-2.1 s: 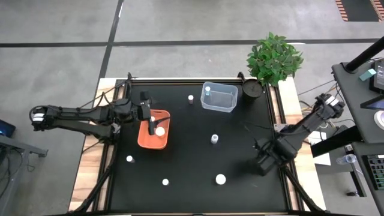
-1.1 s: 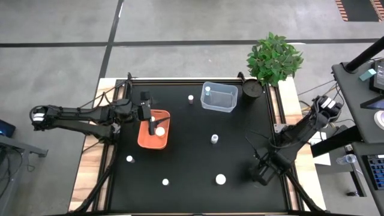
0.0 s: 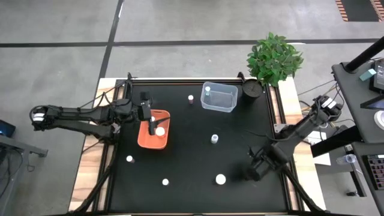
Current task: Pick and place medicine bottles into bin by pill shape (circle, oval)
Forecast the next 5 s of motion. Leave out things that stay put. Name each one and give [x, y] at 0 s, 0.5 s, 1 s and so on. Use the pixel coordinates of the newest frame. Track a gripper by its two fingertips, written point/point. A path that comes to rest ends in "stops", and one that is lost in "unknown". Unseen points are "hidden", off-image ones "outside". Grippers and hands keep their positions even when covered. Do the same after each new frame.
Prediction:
right gripper: [249, 178]/[245, 173] [222, 158]/[219, 153] [203, 122]/[203, 116] [208, 109]/[209, 103] [212, 96]/[214, 90] [216, 89]/[218, 84] [217, 94]/[220, 88] [217, 96]/[220, 91] stops

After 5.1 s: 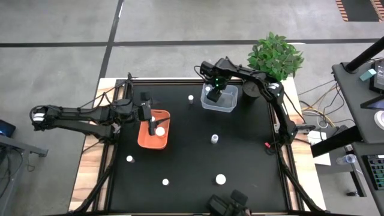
left gripper: [170, 118]/[166, 103] [170, 118]/[166, 103] [170, 118]/[166, 103] [177, 120]/[173, 107] [180, 118]/[179, 106] [180, 111]/[181, 99] [186, 107]/[189, 96] [190, 106]/[193, 96] [190, 106]/[193, 96] [190, 104]/[192, 97] [189, 105]/[191, 100]
right gripper: [216, 98]/[221, 89] [210, 102]/[213, 92] [208, 118]/[209, 108] [219, 129]/[219, 118] [228, 131]/[227, 119] [232, 128]/[231, 118] stops

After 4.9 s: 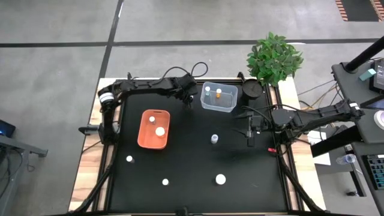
white-capped bottle with pink pills: [191, 99] [186, 111] [175, 119] [161, 125] [148, 131] hidden hidden hidden hidden hidden hidden
left gripper: [190, 103]/[192, 98] [185, 114]/[186, 108] [174, 122]/[176, 116] [160, 128]/[163, 123] [147, 134]/[151, 129] [149, 135]/[152, 130] [148, 136]/[151, 130] [147, 137]/[152, 129] [149, 137]/[154, 127] [156, 141]/[160, 130] [141, 157]/[148, 147]

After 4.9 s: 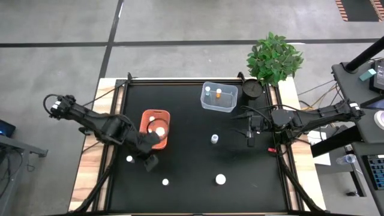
white-capped bottle with pink pills: [130, 159] hidden hidden hidden hidden hidden hidden hidden [155, 188] hidden hidden
left gripper: [144, 155]/[151, 145] [131, 163]/[139, 153] [128, 164]/[135, 154] [127, 164]/[135, 155] [129, 162]/[134, 157] [129, 162]/[133, 157] [130, 163]/[134, 159] [136, 161]/[139, 156] [143, 156]/[147, 151] [145, 171]/[151, 165] [147, 186]/[155, 178]

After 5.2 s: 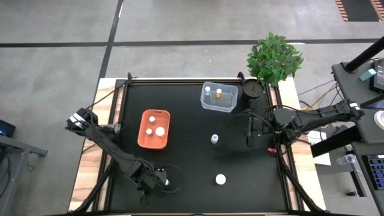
white-capped bottle with pink pills: hidden hidden hidden hidden [158, 179] [155, 167] [145, 161] [135, 169] [130, 178] [132, 177] [134, 176]
left gripper: [148, 192]/[157, 184] [150, 193]/[157, 184] [151, 192]/[156, 184] [152, 191]/[155, 185] [154, 185]/[157, 179] [153, 170]/[155, 163] [146, 163]/[144, 157] [138, 171]/[134, 165] [134, 180]/[129, 174] [135, 180]/[129, 173] [138, 179]/[131, 171]

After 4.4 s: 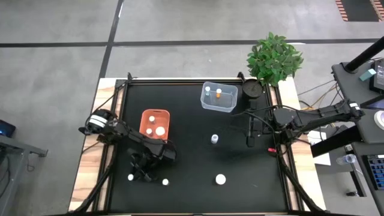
left gripper: [135, 180]/[129, 173] [137, 179]/[131, 172] [140, 178]/[132, 170] [136, 179]/[135, 171] [132, 180]/[139, 171] [132, 179]/[139, 171] [133, 179]/[138, 172] [136, 176]/[141, 170] [141, 171]/[145, 166] [149, 153]/[152, 148] [155, 126]/[157, 120]

